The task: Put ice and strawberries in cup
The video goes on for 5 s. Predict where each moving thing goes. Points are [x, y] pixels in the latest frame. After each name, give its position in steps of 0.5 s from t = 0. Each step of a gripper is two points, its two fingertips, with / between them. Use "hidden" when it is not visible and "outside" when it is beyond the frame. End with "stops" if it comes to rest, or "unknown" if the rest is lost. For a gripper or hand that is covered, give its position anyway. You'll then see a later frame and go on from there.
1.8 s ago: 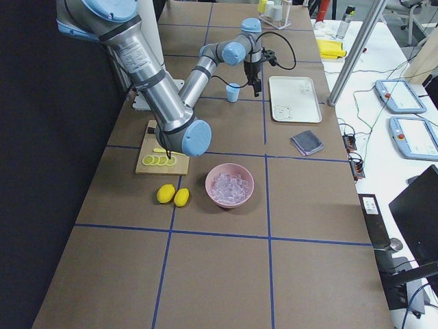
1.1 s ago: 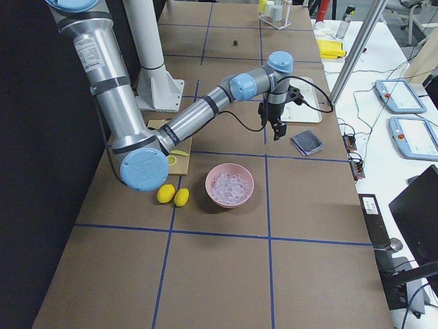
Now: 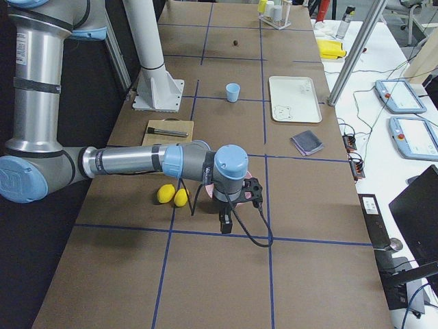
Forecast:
small red strawberry: [235, 43] [235, 43] [235, 43] [235, 43] [235, 43] [235, 43] [235, 43] [235, 43] [235, 43] [235, 38] [234, 32]
robot's left gripper: outside outside outside/[250, 4] [248, 10]/[247, 15] [243, 23]/[242, 30] [240, 34]/[239, 40] [236, 38]/[236, 45] [235, 40]/[234, 46] [235, 43]/[235, 46] [235, 41]/[235, 43] [234, 33]/[233, 35]

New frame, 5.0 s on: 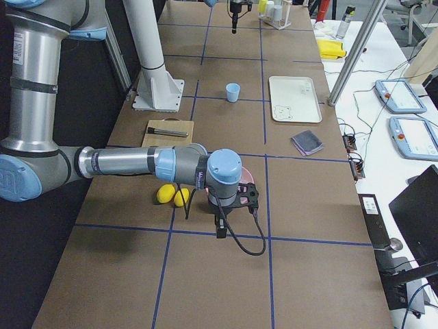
small red strawberry: [234, 32] [235, 29] [235, 33] [234, 49] [233, 62] [233, 71] [233, 80] hidden hidden hidden hidden
robot's left gripper: [234, 33]/[233, 35] [233, 24]/[232, 26] [235, 32]/[234, 35] [232, 49]/[231, 52] [234, 63]/[234, 67] [235, 75]/[234, 79] [234, 82]/[233, 86] [234, 79]/[232, 88] [235, 74]/[233, 83] [244, 47]/[240, 56] [251, 24]/[246, 32]

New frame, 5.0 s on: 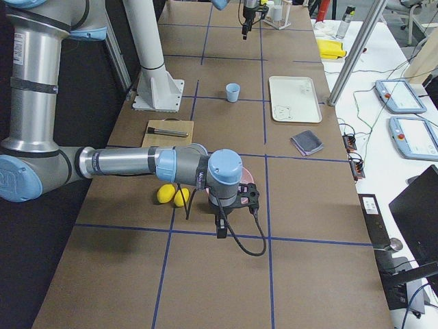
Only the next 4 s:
robot's left gripper: [251, 24]/[246, 31] [254, 4]/[250, 10] outside outside stops

